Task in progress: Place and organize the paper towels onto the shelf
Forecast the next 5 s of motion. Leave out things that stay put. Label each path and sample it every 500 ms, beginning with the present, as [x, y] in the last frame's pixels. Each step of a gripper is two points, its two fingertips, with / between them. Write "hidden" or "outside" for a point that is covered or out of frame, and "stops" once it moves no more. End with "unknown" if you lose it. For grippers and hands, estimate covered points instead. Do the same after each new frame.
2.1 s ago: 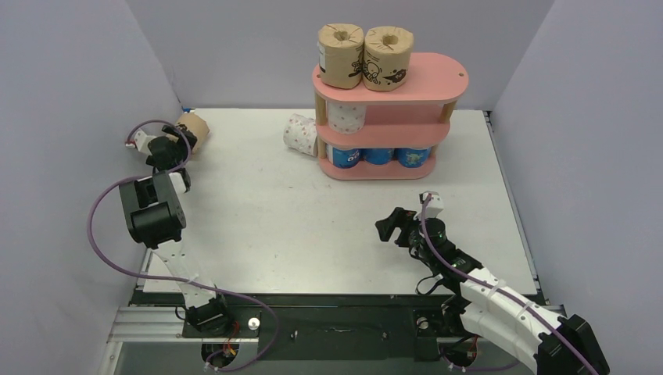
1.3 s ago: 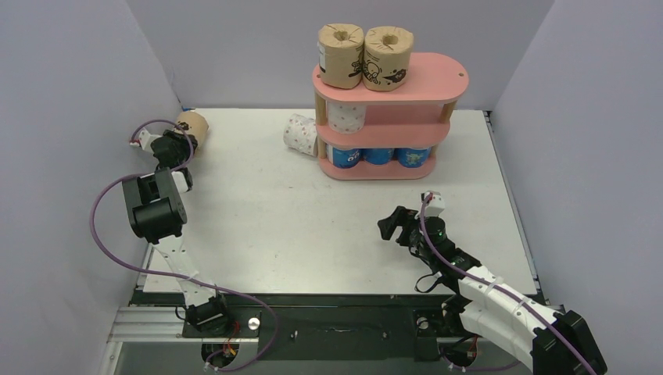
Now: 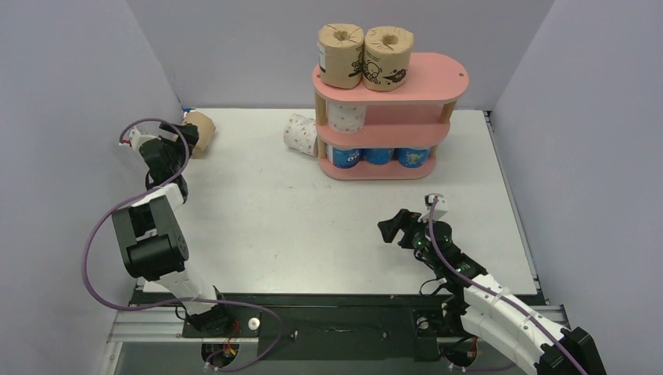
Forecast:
brown paper-wrapped roll: [197, 133] [197, 133] [197, 133] [197, 133] [197, 132] [198, 132] [200, 132] [268, 157] [338, 226] [343, 238] [344, 242]
robot's left gripper: [183, 148]/[194, 127] [189, 153]/[198, 131] [187, 150]/[195, 129] [187, 145]/[194, 126] [189, 141]/[194, 127] [193, 136]/[195, 129] [190, 135]/[192, 129] [265, 154]/[272, 153] [338, 228]/[346, 234] [345, 239]/[354, 247] [343, 236]/[359, 256]
robot's right gripper: [380, 223]/[401, 225] [379, 224]/[401, 227] [380, 226]/[402, 229] [381, 226]/[403, 230] [382, 225]/[404, 229] [382, 224]/[404, 229] [381, 224]/[403, 228] [377, 226]/[398, 231] [388, 222]/[412, 228] [402, 221]/[430, 234] [403, 221]/[431, 233]

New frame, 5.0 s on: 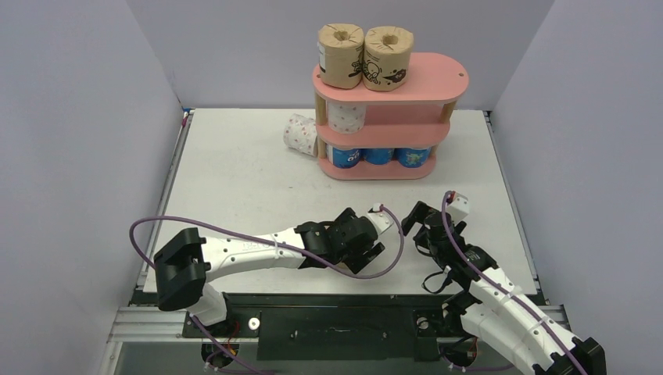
brown paper-wrapped roll: [344, 242] [344, 242] [344, 242] [344, 243] [346, 243] [356, 229] [369, 210] [383, 191] [409, 141] [436, 90] [455, 53]
robot's left gripper: [343, 234]/[361, 256] [283, 193]/[318, 198] [253, 224]/[280, 213] [258, 224]/[284, 214] [262, 224]/[288, 214] [264, 225]/[289, 215] [264, 226]/[289, 215] [261, 223]/[286, 212] [265, 224]/[289, 214] stops
robot's right gripper: [403, 221]/[431, 233] [391, 205]/[419, 213] [352, 218]/[380, 216] [344, 227]/[370, 223] [348, 236]/[370, 232] [349, 236]/[366, 233] [352, 236]/[362, 234] [385, 194]/[395, 194] [464, 113]/[475, 118] [477, 64]/[486, 73] [469, 55]/[477, 64]

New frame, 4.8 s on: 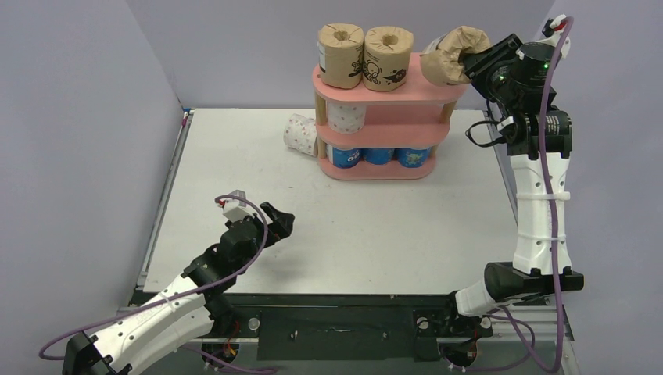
brown paper-wrapped roll: [454, 56] [450, 54] [445, 57] [442, 58] [439, 57] [437, 54] stops
robot's right gripper: [468, 58]/[476, 67] [462, 56]/[470, 64] [459, 59]/[467, 68] [453, 61]/[461, 70] [448, 54]/[461, 70] [447, 51]/[462, 69] [446, 46]/[462, 66] [444, 45]/[461, 67] [446, 44]/[461, 62] [443, 53]/[449, 59] [434, 63]/[440, 67]

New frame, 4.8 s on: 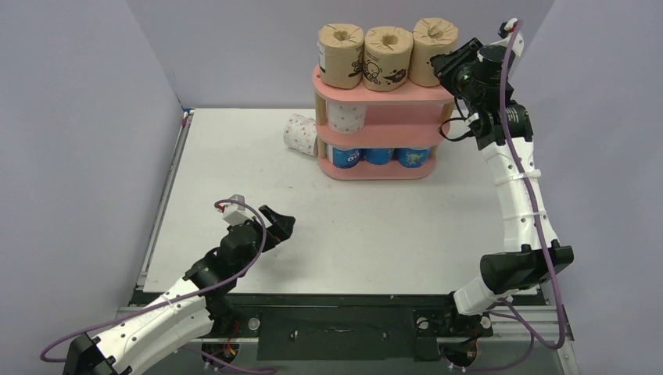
robot's left gripper: [270, 228]/[292, 217] [270, 229]/[293, 218] [270, 228]/[292, 217] [267, 229]/[289, 217] [266, 229]/[289, 218] [266, 229]/[288, 218] [264, 223]/[287, 210] [261, 166]/[276, 146] [271, 127]/[280, 112] [280, 119]/[295, 108] [289, 134]/[303, 123]
robot's right gripper: [436, 60]/[442, 66] [405, 93]/[407, 94] [390, 92]/[392, 93] [385, 88]/[387, 89] [383, 88]/[385, 89] [384, 88]/[386, 90] [395, 129]/[405, 132] [394, 202]/[411, 206] [387, 215]/[404, 219] stops

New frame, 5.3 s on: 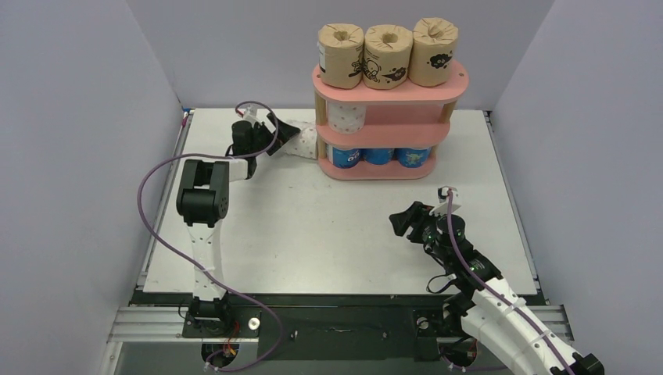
white dotted paper roll: [301, 139] [299, 147] [296, 155] [297, 155] [297, 155] [297, 155] [293, 159] [307, 183] [322, 207] [328, 221] [329, 229]
robot's left gripper: [287, 141]/[300, 130] [283, 156]/[295, 144] [279, 163]/[290, 149] [278, 161]/[287, 146] [281, 167]/[289, 151] [285, 161]/[290, 150] [283, 160]/[285, 155] [276, 159]/[282, 156] [311, 201]/[320, 205] [331, 220]/[338, 226] [333, 223]/[343, 233]
robot's right gripper: [391, 216]/[408, 219] [391, 218]/[408, 222] [390, 221]/[406, 225] [390, 221]/[406, 225] [389, 222]/[406, 225] [389, 222]/[406, 226] [389, 221]/[405, 225] [390, 217]/[407, 220] [393, 213]/[411, 216] [401, 214]/[421, 220] [403, 217]/[424, 224]

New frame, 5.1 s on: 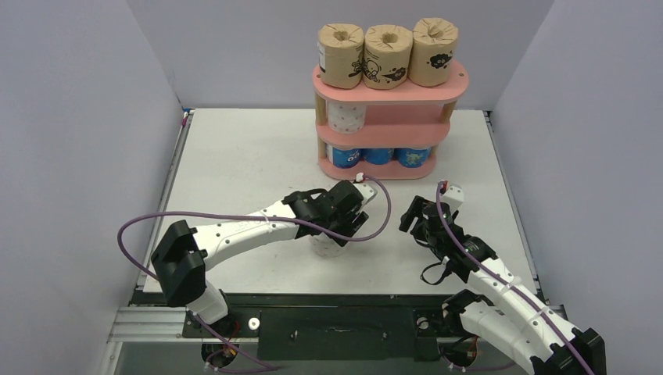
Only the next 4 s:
robot's left gripper: [331, 220]/[345, 234] [283, 186]/[316, 195] [238, 210]/[266, 195] [241, 224]/[265, 207] [247, 224]/[269, 206] [253, 226]/[274, 211] [254, 229]/[276, 214] stops
robot's right gripper: [403, 217]/[424, 224] [383, 205]/[408, 213] [354, 193]/[381, 196] [348, 197]/[375, 199] [340, 205]/[366, 204] [331, 217]/[357, 214] [330, 219]/[354, 216] [331, 222]/[352, 219] [334, 223]/[346, 221]

